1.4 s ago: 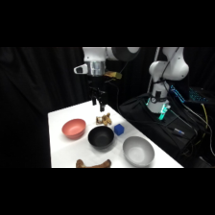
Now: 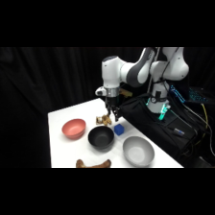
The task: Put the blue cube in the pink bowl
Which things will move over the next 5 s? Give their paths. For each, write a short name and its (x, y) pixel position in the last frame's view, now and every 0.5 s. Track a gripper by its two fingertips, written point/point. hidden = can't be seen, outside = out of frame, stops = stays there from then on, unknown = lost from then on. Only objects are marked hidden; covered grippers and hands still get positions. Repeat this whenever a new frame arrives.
blue cube: (119, 130) (119, 130) (119, 130) (119, 130) (119, 130) (118, 127) (116, 123) (114, 119) (105, 112) (95, 108) (84, 109)
robot gripper: (109, 115)/(117, 121) (114, 118)/(121, 125) (115, 121)/(122, 128) (116, 124)/(122, 130) (117, 127)/(122, 133) (115, 124)/(121, 129) (114, 121)/(120, 125) (112, 117)/(117, 121) (104, 110)/(108, 115) (94, 106)/(98, 111) (83, 106)/(85, 111)

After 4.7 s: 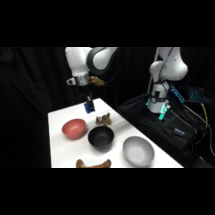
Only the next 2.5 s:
blue cube: (89, 108) (79, 110) (75, 115) (74, 123) (76, 127) (76, 127)
robot gripper: (88, 105)/(92, 111) (78, 107)/(80, 112) (74, 112)/(76, 118) (74, 119)/(75, 124) (73, 118)/(72, 126) (70, 116)/(69, 123)

